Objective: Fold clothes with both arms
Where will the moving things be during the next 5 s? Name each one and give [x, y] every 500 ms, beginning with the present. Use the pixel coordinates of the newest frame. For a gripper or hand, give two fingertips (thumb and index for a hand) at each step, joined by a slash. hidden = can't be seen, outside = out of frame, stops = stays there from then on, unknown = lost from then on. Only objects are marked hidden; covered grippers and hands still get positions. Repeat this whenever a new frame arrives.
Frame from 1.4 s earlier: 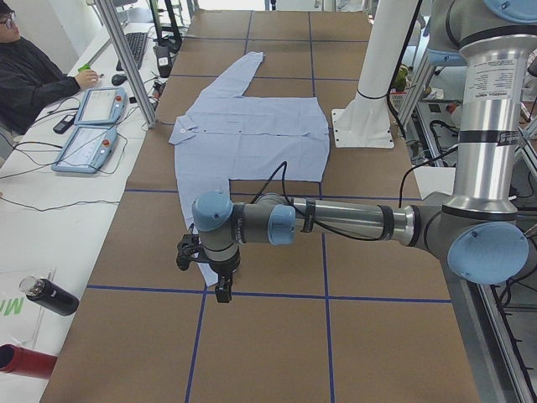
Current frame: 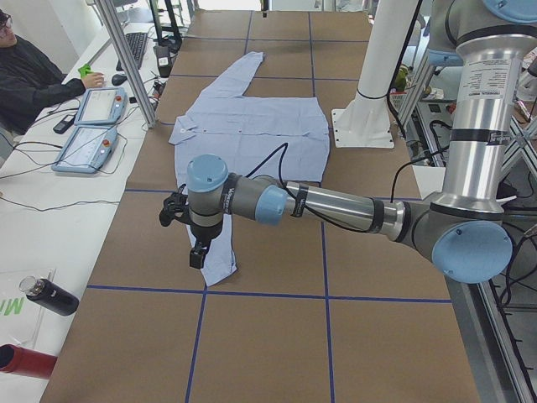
robot's left gripper: [200, 266]/[212, 239] [202, 274]/[215, 247] [203, 260]/[209, 232] [202, 254]/[209, 225] [203, 250]/[210, 222] stops
robot's right gripper: [264, 20]/[262, 15] [262, 34]/[259, 29] [257, 48]/[255, 42] [257, 56]/[257, 50] [261, 56]/[261, 50] [262, 57]/[262, 52] [261, 58]/[261, 54] [261, 58]/[261, 55] [260, 56]/[260, 56] [255, 49]/[255, 48] [243, 33]/[243, 33]

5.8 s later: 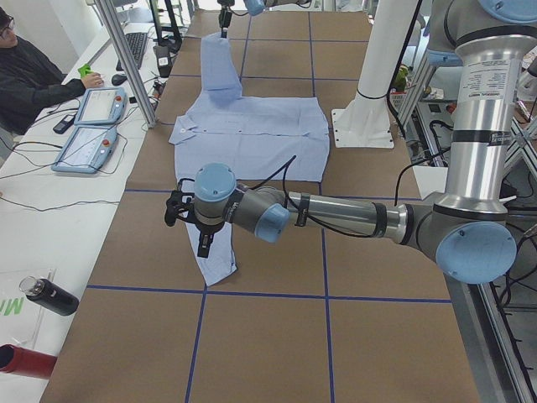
robot's left gripper: [204, 251]/[211, 222] [205, 253]/[211, 225] [205, 254]/[211, 226] [204, 254]/[210, 225] [203, 254]/[209, 225] [203, 254]/[209, 226] [203, 254]/[209, 225] [203, 253]/[209, 224] [203, 251]/[208, 223] [207, 248]/[210, 223] [207, 279]/[209, 253]
robot's right gripper: [224, 39]/[224, 39] [217, 50]/[217, 50] [216, 69]/[215, 69] [215, 95]/[215, 95] [220, 116]/[220, 116] [229, 129]/[229, 129] [233, 135]/[232, 133] [237, 137]/[231, 128] [229, 135]/[225, 125] [221, 118]/[219, 107] [223, 98]/[224, 87]

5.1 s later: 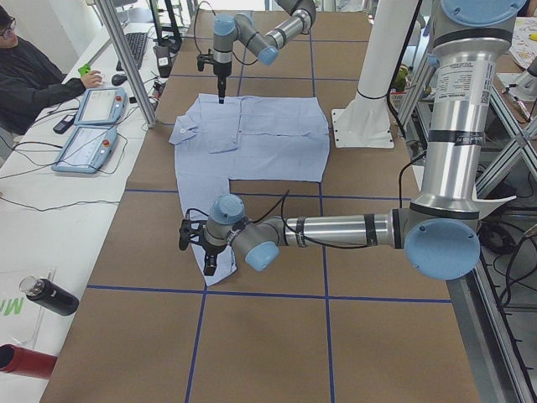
hand on the right: [93, 71]/[102, 74] [88, 65]/[97, 70] [83, 59]/[93, 67] [87, 63]/[96, 71] [91, 67]/[99, 76] [71, 73]/[76, 84] [67, 78]/[71, 88] stops
robot's left gripper: [208, 283]/[209, 258] [217, 285]/[217, 262] [218, 281]/[218, 262] [219, 282]/[219, 265] [225, 283]/[224, 266] [227, 282]/[226, 265] [229, 279]/[229, 262] [232, 278]/[231, 261] [231, 264]/[231, 261] [232, 230]/[232, 230] [226, 175]/[226, 175]
robot's right gripper: [224, 95]/[225, 84] [228, 88]/[228, 78] [229, 88]/[229, 77] [228, 88]/[228, 77] [228, 88]/[228, 77] [228, 87]/[228, 77] [228, 87]/[228, 76] [228, 87]/[228, 76] [228, 87]/[228, 76] [227, 84]/[228, 73] [233, 68]/[233, 58]

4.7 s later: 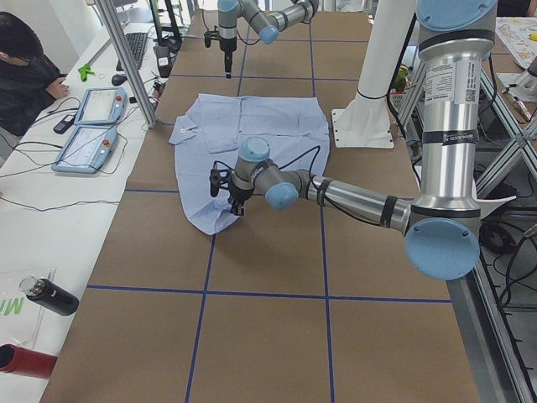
light blue shirt: [243, 148] [245, 144] [248, 140] [248, 138] stops
robot's left gripper: [233, 212]/[233, 212] [219, 155]/[219, 154] [212, 121]/[212, 121] [218, 93]/[218, 93] [232, 84]/[232, 84] [236, 87]/[236, 87] [239, 86]/[239, 86] [243, 93]/[243, 92] [246, 97]/[246, 97] [251, 96]/[251, 96] [258, 97]/[258, 97]
robot's right gripper: [229, 79]/[230, 69] [236, 62]/[236, 52] [243, 56]/[243, 46] stops

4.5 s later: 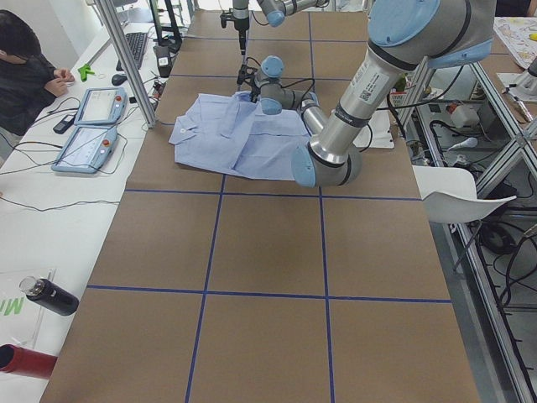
robot's left gripper: [252, 96]/[252, 96] [258, 98]/[258, 97] [261, 96]/[262, 92] [264, 95]/[271, 80] [259, 101]/[266, 85] [254, 120]/[259, 102] [255, 129]/[260, 112] [260, 134]/[264, 116] stops
robot's right gripper: [244, 55]/[244, 46] [243, 56]/[243, 46] [243, 56]/[243, 46] [243, 56]/[244, 46] [247, 58]/[247, 50] [260, 70]/[261, 64] [281, 83]/[282, 76] [300, 96]/[300, 89] [309, 102]/[309, 94] stops

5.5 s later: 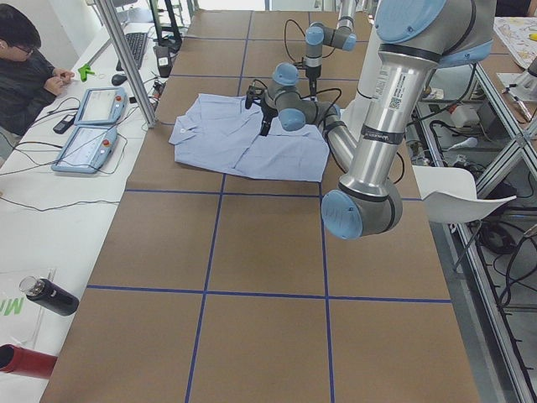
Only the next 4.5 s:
robot's left gripper: [261, 135]/[265, 117] [261, 135]/[265, 117] [261, 134]/[265, 116] [261, 134]/[265, 116] [261, 134]/[265, 116] [261, 134]/[265, 115] [262, 138]/[265, 120] [273, 166]/[273, 148] [299, 175]/[295, 158] [313, 177]/[307, 161]

